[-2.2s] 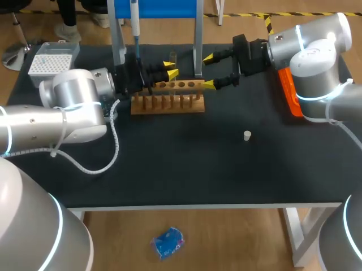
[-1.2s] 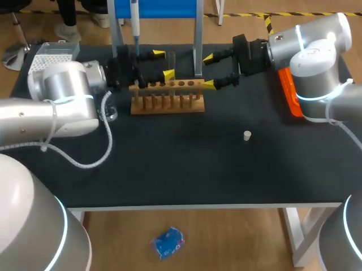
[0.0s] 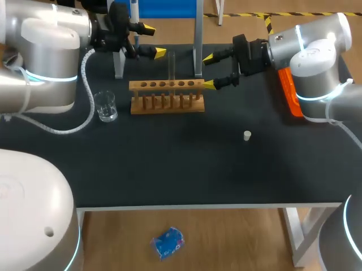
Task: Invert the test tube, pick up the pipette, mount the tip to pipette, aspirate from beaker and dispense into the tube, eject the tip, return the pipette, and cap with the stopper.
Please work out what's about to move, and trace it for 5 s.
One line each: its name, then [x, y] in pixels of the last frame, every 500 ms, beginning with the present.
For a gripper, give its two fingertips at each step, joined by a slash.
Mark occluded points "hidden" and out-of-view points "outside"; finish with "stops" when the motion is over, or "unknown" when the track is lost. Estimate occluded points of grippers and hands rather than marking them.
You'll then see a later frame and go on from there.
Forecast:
robot's left gripper: [156, 32]/[165, 50] [129, 28]/[143, 44] [97, 28]/[114, 45] [95, 29]/[112, 46] [68, 25]/[87, 41] [37, 26]/[59, 37] [42, 26]/[65, 37] [42, 26]/[65, 37] [17, 29]/[41, 39] [15, 34]/[40, 39] [23, 47]/[48, 49]

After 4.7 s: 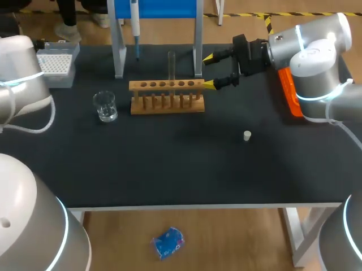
robot's left gripper: [17, 38]/[42, 41] [24, 51]/[49, 51] [29, 56]/[52, 55] [30, 57]/[54, 56] [31, 58]/[55, 56] [33, 57]/[53, 57] [37, 58]/[49, 58] [39, 59]/[46, 59] [42, 59]/[44, 59] [41, 54]/[43, 54] [36, 44]/[38, 44]

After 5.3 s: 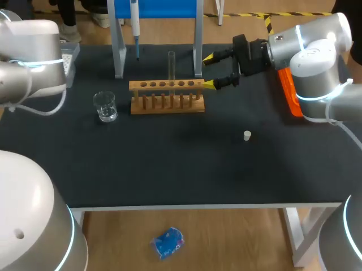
blue pipette tip: hidden hidden [32, 26] [39, 32] [44, 37] [65, 54] [91, 72] [108, 77] [116, 81] [142, 90] [155, 94]
robot's left gripper: [36, 25]/[39, 25] [33, 13]/[35, 14] [22, 16]/[24, 17] [38, 25]/[39, 27] [44, 29]/[44, 30] [64, 46]/[64, 47] [92, 63]/[92, 64] [108, 66]/[108, 68] [115, 71]/[115, 73] [147, 79]/[146, 80] [161, 84]/[161, 85]
robot's right gripper: [201, 85]/[201, 65] [201, 85]/[201, 65] [201, 85]/[201, 65] [201, 85]/[201, 65] [201, 85]/[201, 65] [202, 85]/[201, 65] [214, 99]/[211, 76] [209, 119]/[205, 95] [201, 122]/[196, 99] [191, 125]/[186, 102] [184, 127]/[180, 105]

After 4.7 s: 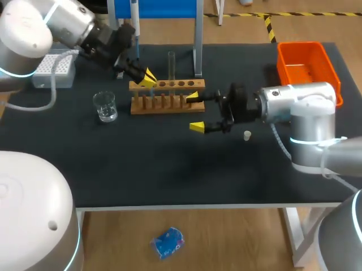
blue pipette tip: [152, 93] [158, 95] [170, 99] [180, 102] [180, 102] [180, 102] [180, 102] [180, 103] [191, 104] [210, 107] [215, 109]
robot's left gripper: [155, 82]/[154, 84] [161, 84]/[161, 86] [173, 87]/[173, 89] [184, 91]/[184, 93] [184, 91]/[184, 93] [184, 91]/[184, 93] [184, 92]/[184, 93] [185, 89]/[183, 96] [186, 83]/[182, 102] stops
robot's right gripper: [188, 125]/[183, 102] [185, 127]/[181, 104] [185, 127]/[181, 104] [185, 127]/[180, 104] [176, 119]/[172, 96] [174, 114]/[172, 96] [174, 107]/[173, 102] [173, 105]/[172, 104] [183, 107]/[183, 105] [204, 110]/[203, 109] [208, 113]/[208, 111]

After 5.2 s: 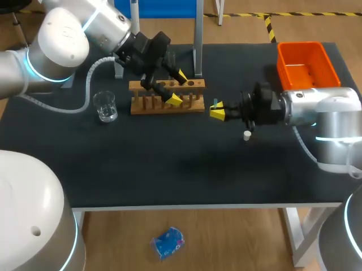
robot's left gripper: [186, 83]/[182, 102] [158, 76]/[160, 93] [127, 68]/[132, 86] [123, 66]/[130, 83] [82, 55]/[95, 69] [76, 38]/[97, 48] [80, 31]/[102, 43] [84, 33]/[105, 43] [99, 26]/[120, 34] [112, 18]/[134, 26] [118, 15]/[142, 20]

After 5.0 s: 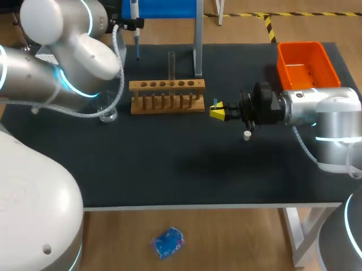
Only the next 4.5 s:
robot's left gripper: [118, 15]/[142, 20] [119, 12]/[144, 17] [122, 10]/[146, 14] [123, 9]/[148, 12] [123, 10]/[147, 12] [122, 9]/[147, 11] [121, 7]/[146, 9] [121, 8]/[146, 9] [128, 10]/[138, 10] [130, 8]/[137, 9]

